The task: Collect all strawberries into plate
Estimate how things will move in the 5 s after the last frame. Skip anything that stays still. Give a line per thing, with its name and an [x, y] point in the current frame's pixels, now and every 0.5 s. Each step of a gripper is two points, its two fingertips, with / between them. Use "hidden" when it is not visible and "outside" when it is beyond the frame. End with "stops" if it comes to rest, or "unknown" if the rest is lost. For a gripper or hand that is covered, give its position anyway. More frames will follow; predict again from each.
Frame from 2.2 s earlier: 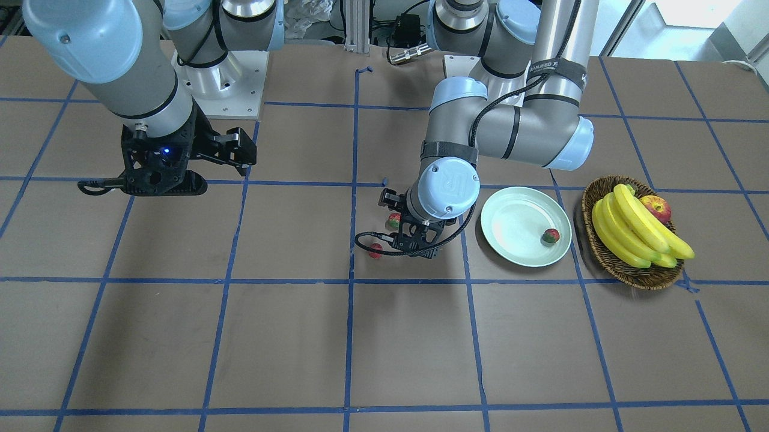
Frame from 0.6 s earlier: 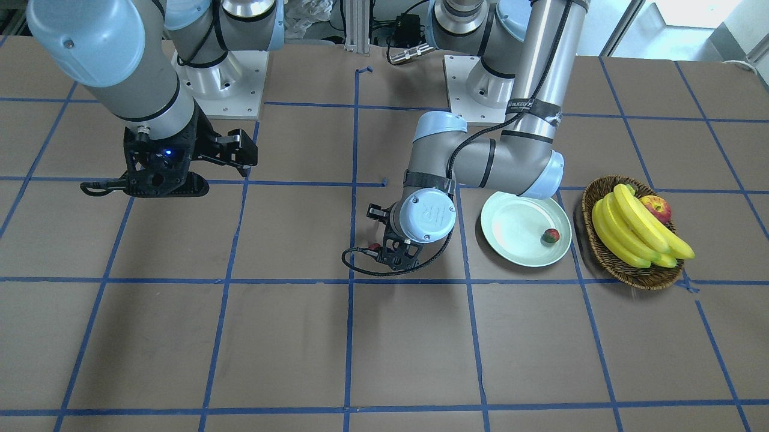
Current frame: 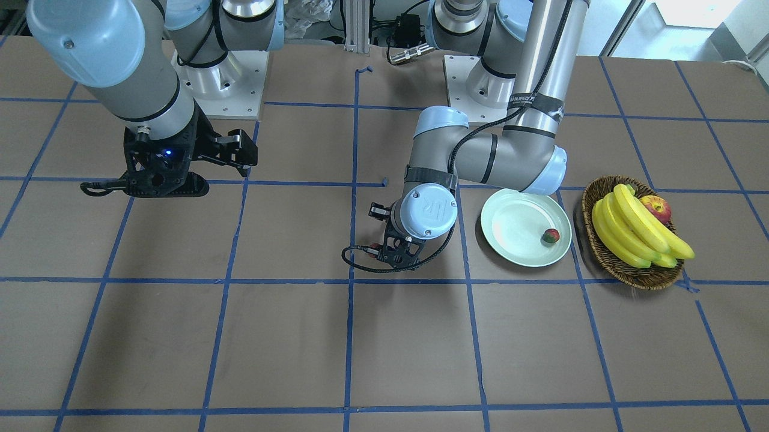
robot's left gripper: [403, 222]/[390, 218] [431, 223]/[418, 219] [502, 228]/[488, 224] [536, 229]/[521, 223] [554, 233]/[514, 220] [538, 240]/[493, 231] [482, 242]/[437, 242] [426, 240]/[382, 245] [403, 244]/[361, 249] [398, 249]/[359, 254] [395, 251]/[361, 255]

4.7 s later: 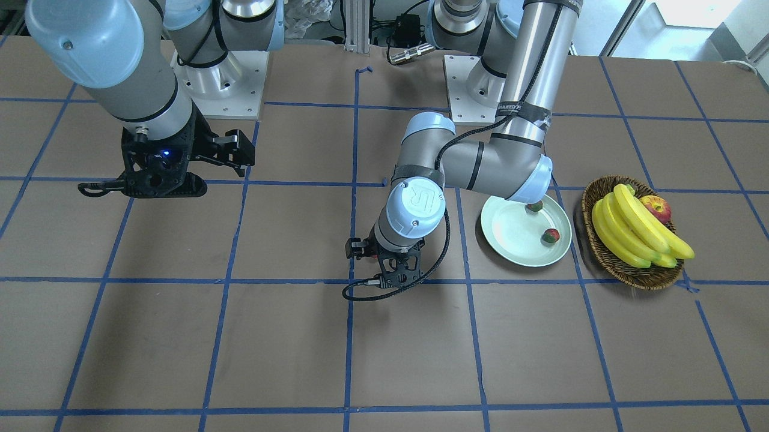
robot's left gripper: [397, 250]/[360, 255] [393, 251]/[362, 255] [385, 253]/[369, 255] [386, 251]/[372, 253] [419, 244]/[404, 245] [471, 244]/[456, 243] [513, 238]/[499, 236] [530, 232]/[516, 230] [549, 236]/[508, 230] [557, 242]/[511, 240] [552, 228]/[500, 228]

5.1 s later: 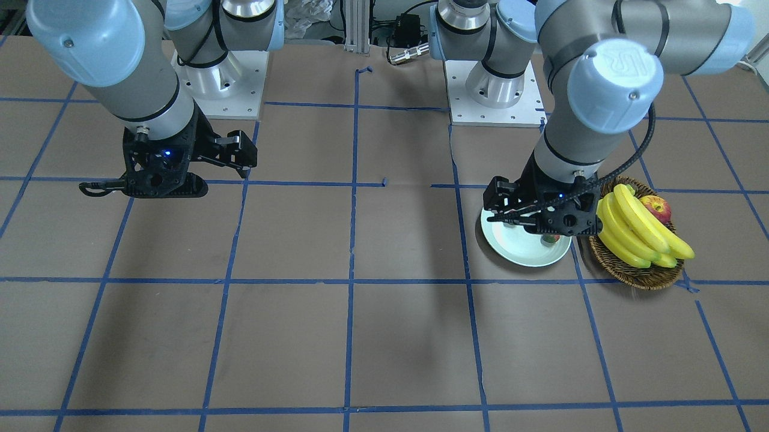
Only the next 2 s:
robot's left gripper: [552, 219]/[499, 218] [553, 170]/[496, 167] [532, 165]/[476, 159] [528, 176]/[473, 171] [528, 177]/[473, 171]

